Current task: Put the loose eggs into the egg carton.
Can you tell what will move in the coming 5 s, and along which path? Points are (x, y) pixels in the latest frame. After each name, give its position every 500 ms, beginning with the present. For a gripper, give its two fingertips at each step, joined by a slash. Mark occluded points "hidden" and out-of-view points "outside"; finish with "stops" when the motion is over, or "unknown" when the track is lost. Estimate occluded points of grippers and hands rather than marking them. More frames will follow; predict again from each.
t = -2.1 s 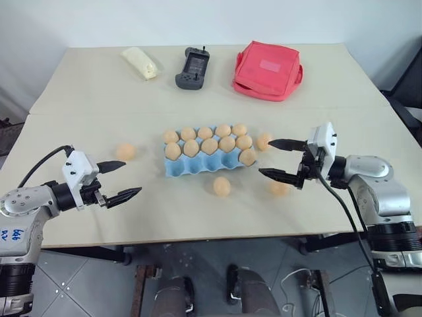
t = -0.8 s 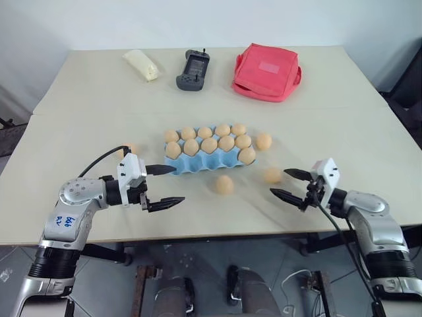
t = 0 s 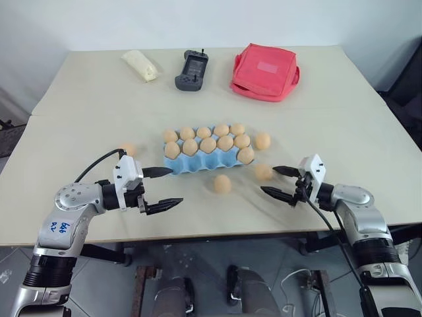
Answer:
brown egg: (263, 172) (271, 176) (255, 153) (237, 153) (229, 157) (224, 156) (223, 156) (222, 156) (222, 156) (217, 157) (224, 156)
brown egg: (263, 141) (263, 141) (261, 141) (263, 141) (263, 142) (257, 140) (257, 140) (255, 141) (252, 143) (246, 129) (198, 152)
brown egg: (222, 184) (222, 184) (221, 184) (224, 185) (224, 185) (219, 183) (219, 183) (218, 184) (218, 184) (213, 184) (220, 184)
brown egg: (128, 151) (128, 151) (125, 151) (128, 151) (128, 150) (119, 151) (119, 151) hidden hidden (115, 155) (121, 152)
left gripper: (173, 170)/(183, 199) (173, 170)/(183, 198) (167, 170)/(179, 197) (170, 167)/(182, 194) (174, 163)/(187, 190) (179, 155)/(194, 182) (171, 153)/(187, 178) (168, 153)/(184, 178) (167, 151)/(183, 176) (148, 160)/(166, 184) (136, 172)/(154, 193)
right gripper: (272, 168)/(260, 187) (258, 165)/(250, 178) (237, 142)/(230, 157) (250, 133)/(238, 151) (281, 134)/(263, 154) (294, 145)/(276, 162) (266, 132)/(253, 152) (260, 133)/(248, 152) (254, 137)/(246, 149) (247, 120)/(239, 136) (197, 142)/(193, 161)

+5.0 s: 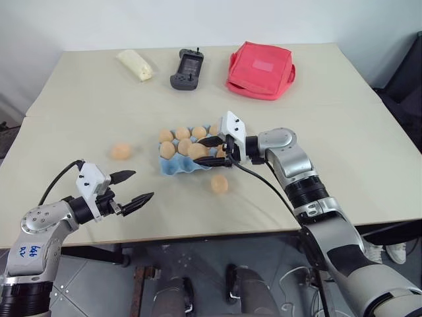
brown egg: (198, 152) (207, 158) (209, 159) (209, 159) (207, 158) (206, 158) (205, 158) (207, 159) stops
brown egg: (220, 184) (221, 184) (222, 184) (217, 179) (205, 166) (193, 153) (186, 157) (189, 163) stops
left gripper: (136, 172)/(154, 193) (148, 167)/(166, 189) (157, 162)/(173, 186) (155, 163)/(171, 187) (147, 170)/(165, 193) (139, 176)/(158, 200) (134, 177)/(154, 198) (121, 175)/(142, 194) (82, 179)/(109, 191) (98, 157)/(123, 167) (130, 141)/(149, 150)
right gripper: (197, 142)/(193, 161) (243, 147)/(235, 174) (272, 158)/(262, 182) (261, 157)/(251, 180) (227, 150)/(219, 170) (194, 142)/(188, 161) (187, 147)/(181, 168) (231, 154)/(225, 182) (255, 150)/(246, 179) (249, 154)/(242, 184) (247, 157)/(239, 186)

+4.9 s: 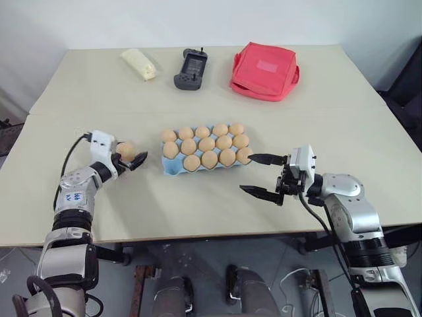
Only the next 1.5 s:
brown egg: (125, 151) (138, 145) (170, 161) (173, 165)
left gripper: (127, 142)/(148, 152) (145, 135)/(156, 144) (178, 145)/(191, 162) (140, 158)/(154, 181)

